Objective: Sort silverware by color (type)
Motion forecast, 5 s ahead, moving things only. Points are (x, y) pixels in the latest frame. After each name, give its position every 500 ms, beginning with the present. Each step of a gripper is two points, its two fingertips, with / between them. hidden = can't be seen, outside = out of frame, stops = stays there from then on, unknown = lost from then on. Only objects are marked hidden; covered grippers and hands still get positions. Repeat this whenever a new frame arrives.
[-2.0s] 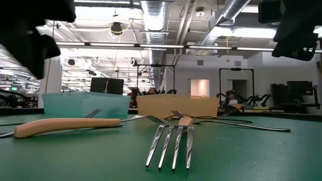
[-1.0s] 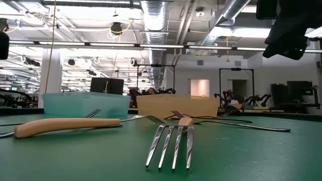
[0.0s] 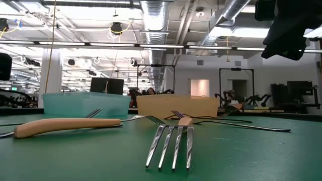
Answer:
dark green metallic fork: hidden hidden hidden (46, 28) (93, 17) (133, 11) (143, 23) (146, 29) (148, 32) (149, 36) (151, 39)
dark metallic fork: (43, 124) (44, 127) (70, 120) (91, 115) stops
bluish metallic fork: (46, 126) (47, 128) (61, 125) (71, 123) stops
robot's left gripper: outside outside outside (72, 1)/(72, 1) outside outside (144, 4)/(144, 4) (147, 10)/(147, 10) (147, 11)/(147, 11) (147, 13)/(147, 13) (145, 39)/(144, 34)
robot's right gripper: (265, 44)/(264, 55) (263, 44)/(262, 55) (252, 46)/(252, 55) (233, 39)/(234, 46) outside/(191, 1) (167, 7)/(169, 15) (154, 2)/(160, 15) outside/(154, 7) (142, 0)/(146, 10) (145, 9)/(145, 11) (149, 27)/(150, 28)

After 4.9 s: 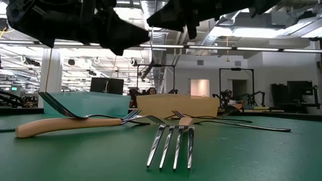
dark green metallic fork: (151, 40) (148, 33) (142, 28) (118, 46) (105, 51) (102, 70) (96, 64) (92, 62) (95, 70) (98, 78) (98, 83)
robot's left gripper: (147, 35)/(145, 31) (123, 32)/(119, 26) (92, 36)/(89, 32) (78, 49)/(76, 48) (57, 63)/(56, 62) (60, 64)/(59, 63) (58, 76)/(57, 75) (58, 74)/(57, 73) (63, 72)/(62, 71) (66, 70)/(65, 69) (67, 69)/(66, 68)
robot's right gripper: (148, 23)/(149, 25) (151, 32)/(152, 33) (142, 16)/(142, 17) (112, 36)/(113, 37) (99, 43)/(99, 44) (98, 65)/(98, 65) (90, 49)/(91, 49) (90, 56)/(91, 56) (90, 61)/(91, 62) (91, 71)/(92, 71) (93, 77)/(94, 78)

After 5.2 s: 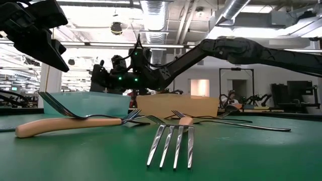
robot's left gripper: (67, 68)/(66, 68) (67, 68)/(67, 68) (67, 68)/(67, 68) (72, 65)/(71, 65) (75, 63)/(74, 63) (76, 63)/(76, 62) (76, 62)/(75, 62) (76, 62)/(75, 62) (77, 62)/(76, 62) (78, 61)/(77, 61) (79, 60)/(79, 59)
robot's right gripper: (92, 77)/(94, 78) (91, 77)/(93, 78) (91, 77)/(93, 78) (92, 59)/(94, 60) (124, 33)/(125, 33) (166, 26)/(166, 27) (202, 32)/(202, 33) (224, 55)/(225, 56) (193, 92)/(194, 92) (188, 101)/(190, 101) (188, 113)/(193, 111)

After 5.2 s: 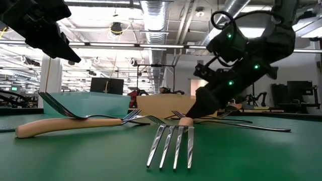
black fork: (207, 119) (207, 119) (199, 117) (199, 114) (199, 93) (196, 42) (198, 8) (193, 18) (188, 40) (183, 62) (178, 77)
robot's right gripper: (185, 120)/(191, 118) (187, 127)/(191, 126) (190, 129)/(190, 128) (187, 124)/(188, 124) (182, 98)/(182, 98) (176, 41)/(176, 41) outside (179, 11)/(179, 12) (183, 40)/(183, 40) (176, 63)/(176, 63) (169, 78)/(169, 78)

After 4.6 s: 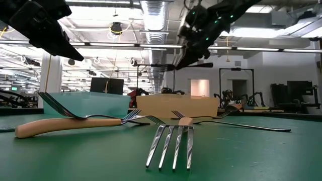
black fork: (182, 66) (178, 78) (178, 80) (178, 82) (179, 89) (179, 96) hidden hidden hidden hidden hidden
robot's right gripper: (175, 69)/(175, 69) (168, 76)/(168, 76) (169, 80)/(169, 80) (170, 83)/(170, 83) (170, 87)/(170, 87) (170, 97)/(170, 97) (169, 105)/(169, 105) (172, 109)/(172, 109) (174, 111)/(174, 111) stops

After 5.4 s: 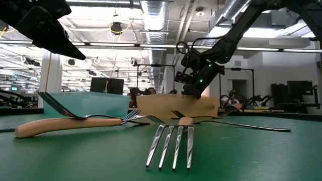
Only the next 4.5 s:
robot's right gripper: (175, 112)/(175, 112) (175, 112)/(175, 112) (175, 112)/(175, 112) (175, 113)/(175, 112) (170, 95)/(170, 95) (179, 49)/(179, 50) (213, 16)/(213, 19) (245, 18)/(243, 23) (245, 39)/(243, 43) (207, 74)/(204, 74)

